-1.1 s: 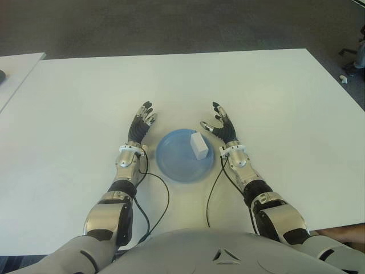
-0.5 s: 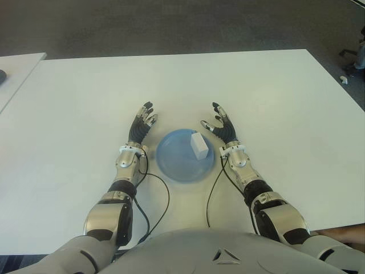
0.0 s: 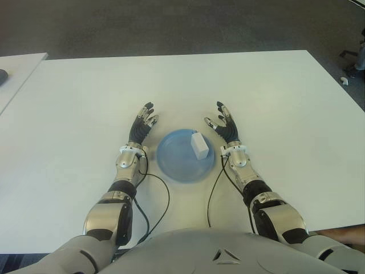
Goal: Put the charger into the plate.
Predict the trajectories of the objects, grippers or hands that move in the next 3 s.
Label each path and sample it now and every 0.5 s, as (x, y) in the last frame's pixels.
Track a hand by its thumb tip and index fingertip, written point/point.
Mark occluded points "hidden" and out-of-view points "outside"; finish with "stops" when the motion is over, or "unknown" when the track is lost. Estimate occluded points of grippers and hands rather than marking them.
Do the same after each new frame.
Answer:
right robot hand: (205, 119)/(218, 102) (209, 116)/(222, 101) (210, 117)/(223, 101) (211, 117)/(225, 101) (212, 116)/(227, 101) stops

